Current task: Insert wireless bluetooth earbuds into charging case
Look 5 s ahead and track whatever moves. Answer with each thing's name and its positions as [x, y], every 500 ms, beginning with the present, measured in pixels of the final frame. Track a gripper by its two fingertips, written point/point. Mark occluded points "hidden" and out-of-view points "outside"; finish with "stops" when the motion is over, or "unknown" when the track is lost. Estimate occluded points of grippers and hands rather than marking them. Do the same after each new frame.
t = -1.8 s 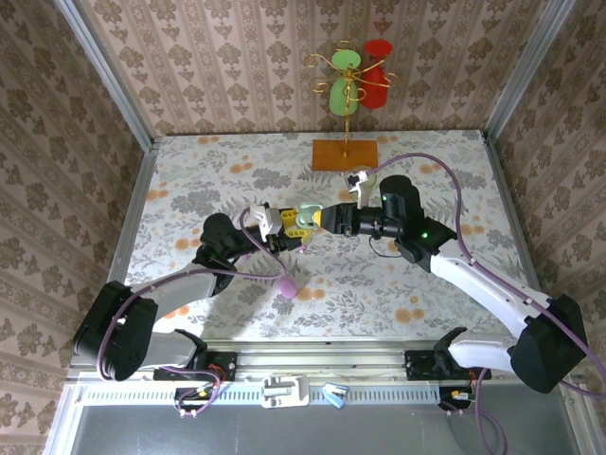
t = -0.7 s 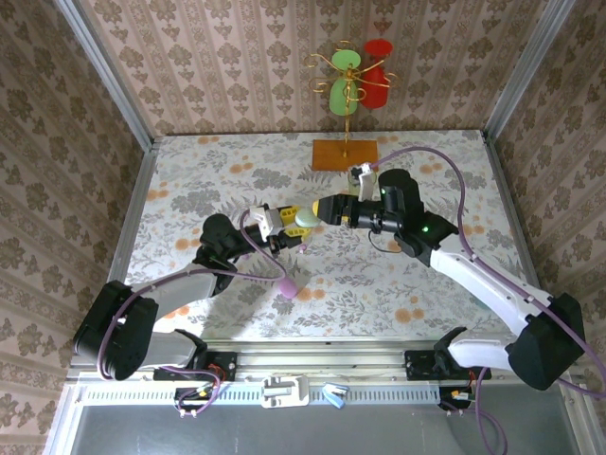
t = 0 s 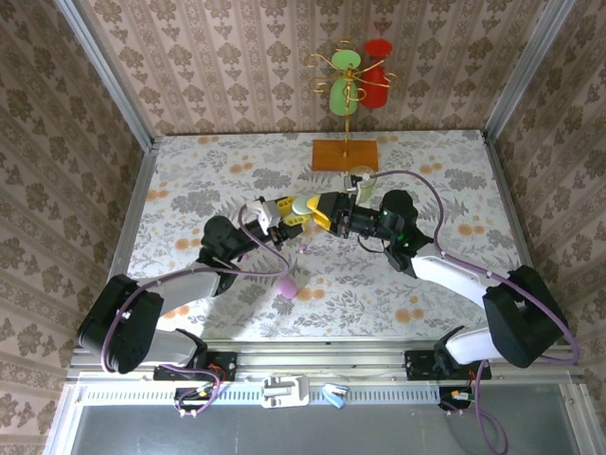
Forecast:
mint green charging case: [304, 206] [302, 201] [337, 215] [371, 228] [372, 230] [373, 231] [374, 232] [374, 232] [374, 232] [374, 232] hidden
purple charging case: [287, 287] [287, 287] [287, 287] [287, 287] [287, 287] [287, 287] [287, 287] [290, 284] [294, 280] [302, 272] [323, 254]
robot's left gripper: [304, 203]/[309, 212] [301, 198]/[307, 209] [288, 197]/[308, 230] [294, 224]/[311, 256] [283, 215]/[305, 244] [236, 201]/[268, 211] [230, 200]/[263, 208] [228, 200]/[260, 208] [227, 200]/[260, 207] [237, 199]/[268, 210] [273, 210]/[294, 237]
robot's right gripper: [309, 202]/[310, 210] [307, 201]/[307, 205] [326, 209]/[329, 212] [369, 222]/[373, 226] [375, 223]/[393, 237] [336, 248]/[364, 243] [285, 304]/[306, 277] [280, 301]/[295, 282] [288, 294]/[296, 284] [303, 276]/[311, 267] [329, 263]/[336, 253]

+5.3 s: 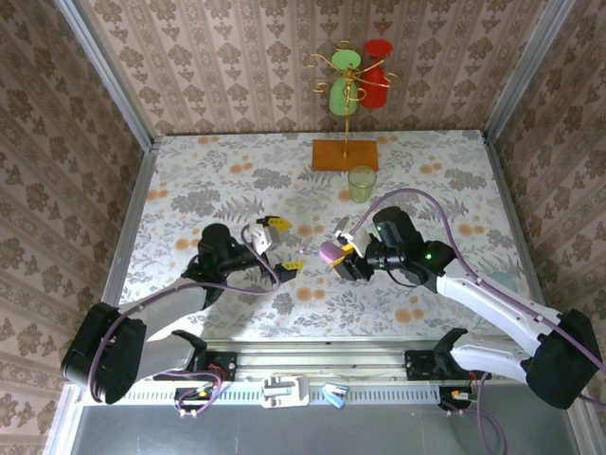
purple charging case: [331, 252] [327, 254] [321, 256] [319, 255] [319, 253] [318, 251] stops
robot's left gripper: [292, 226]/[304, 259] [308, 239]/[312, 273] [318, 245]/[316, 274] [319, 249]/[317, 269] [321, 250]/[319, 266] [321, 247]/[319, 264] [322, 245]/[319, 262] stops
robot's right gripper: [334, 262]/[339, 252] [330, 263]/[333, 252] [326, 266]/[328, 255] [324, 266]/[325, 255] [323, 264]/[324, 253] [322, 262]/[324, 250] stops

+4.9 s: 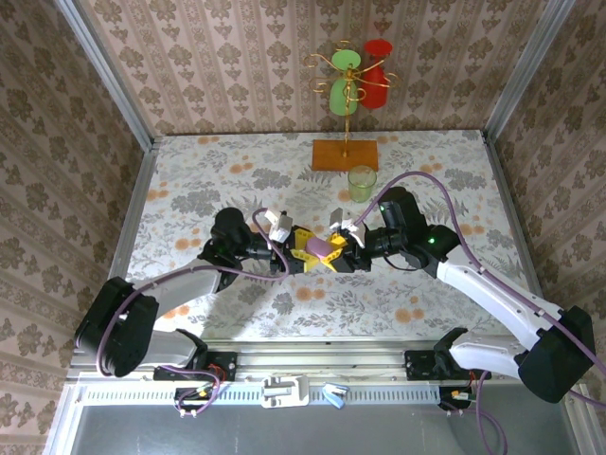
purple charging case: [319, 246] [319, 247] [319, 246] [319, 246] [315, 239] [301, 226] [285, 211] stops
robot's left gripper: [321, 245]/[319, 259] [321, 247]/[319, 259] [321, 247]/[319, 258] [320, 245]/[318, 257] [317, 243]/[316, 255] [294, 220]/[298, 230] [285, 213]/[290, 224] stops
robot's right gripper: [324, 258]/[325, 247] [323, 260]/[326, 244] [325, 256]/[330, 234] [327, 243]/[336, 222] [328, 244]/[340, 217] [343, 215]/[364, 204] [318, 232]/[337, 233] [295, 249]/[309, 251] [291, 245]/[303, 247] [292, 238]/[305, 239] [292, 235]/[303, 234]

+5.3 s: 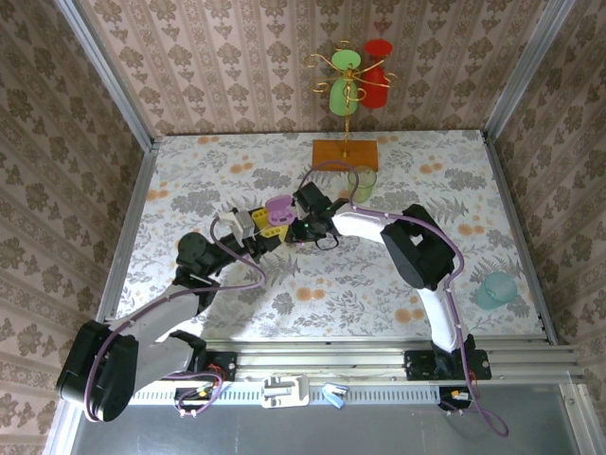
purple charging case: [281, 211] [271, 207] [262, 205] [254, 203] [255, 203] [255, 203] [256, 203] [259, 205] [271, 212] [283, 218] [294, 224]
robot's left gripper: [280, 213]/[286, 223] [272, 209]/[279, 219] [260, 205]/[268, 214] [254, 205]/[263, 214] [254, 205]/[263, 214] [254, 206]/[264, 214] [254, 205]/[264, 214] [256, 206]/[265, 214] [267, 208]/[275, 217] [283, 218]/[289, 228] [296, 228]/[300, 239]
robot's right gripper: [288, 236]/[298, 234] [290, 237]/[301, 234] [293, 234]/[303, 229] [295, 244]/[303, 239] [294, 240]/[301, 235] [297, 243]/[303, 238] [299, 241]/[303, 238] [320, 232]/[324, 231] [338, 241]/[342, 242] [333, 230]/[336, 231] [314, 221]/[316, 221]

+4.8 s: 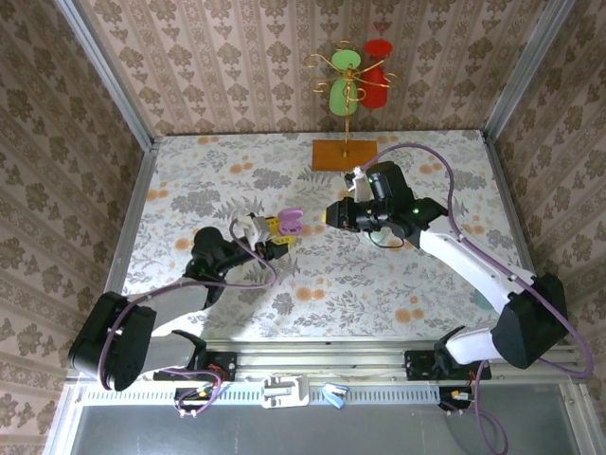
purple charging case: [291, 222] [299, 228] [297, 225] [297, 223] [296, 221] [294, 219] [282, 214] [276, 215] stops
purple earbud: [321, 219] [302, 227] [300, 227] [298, 227] [294, 226] [297, 224] [287, 219] stops
robot's left gripper: [290, 224]/[295, 234] [299, 230]/[302, 241] [298, 227]/[302, 238] [297, 225]/[301, 236] [297, 223]/[301, 234] [295, 221]/[300, 232] [280, 211]/[286, 222] [278, 218]/[284, 230] stops
robot's right gripper: [324, 217]/[327, 218] [306, 221]/[308, 221] [304, 223]/[306, 222] [300, 223]/[306, 222] [298, 220]/[307, 218] [303, 219]/[315, 215] [310, 222]/[324, 220] [270, 240]/[283, 237] [242, 252]/[250, 244] [242, 256]/[249, 248] [244, 255]/[248, 250]

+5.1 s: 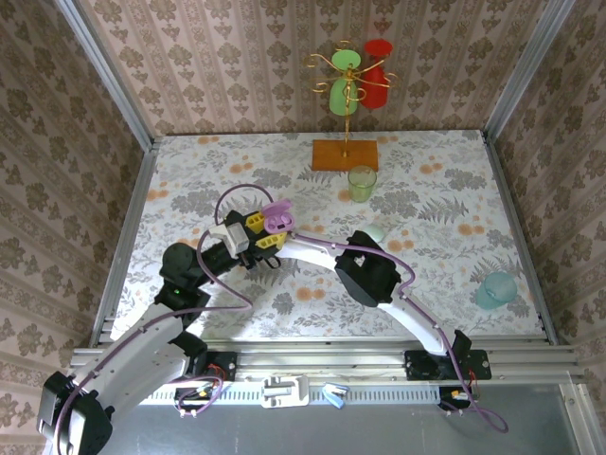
purple charging case: [277, 217] [278, 215] [284, 211] [288, 209] [287, 208] [267, 203] [267, 204] [270, 204] [272, 204] [282, 207] [289, 209]
purple earbud: [284, 222] [285, 220] [290, 216] [294, 214] [294, 211] [275, 207] [275, 208] [277, 208] [280, 208] [289, 211] hidden
purple earbud: hidden hidden hidden hidden hidden hidden hidden hidden hidden [311, 230] [293, 219]
robot's left gripper: [276, 217]/[284, 230] [277, 215]/[284, 228] [282, 212]/[289, 224] [287, 210]/[294, 222] [286, 209]/[293, 220] [266, 204]/[275, 215] [266, 205]/[275, 215] [266, 205]/[275, 215] [270, 205]/[278, 215] [282, 208]/[290, 218] [289, 210]/[297, 220]
robot's right gripper: [244, 255]/[248, 250] [257, 253]/[260, 251] [300, 243]/[304, 242] [326, 256]/[331, 256] [337, 261]/[351, 258] [335, 261]/[345, 257] [336, 266]/[343, 261] [338, 268]/[343, 265] [345, 263]/[349, 261] [322, 230]/[326, 230] [296, 211]/[299, 211]

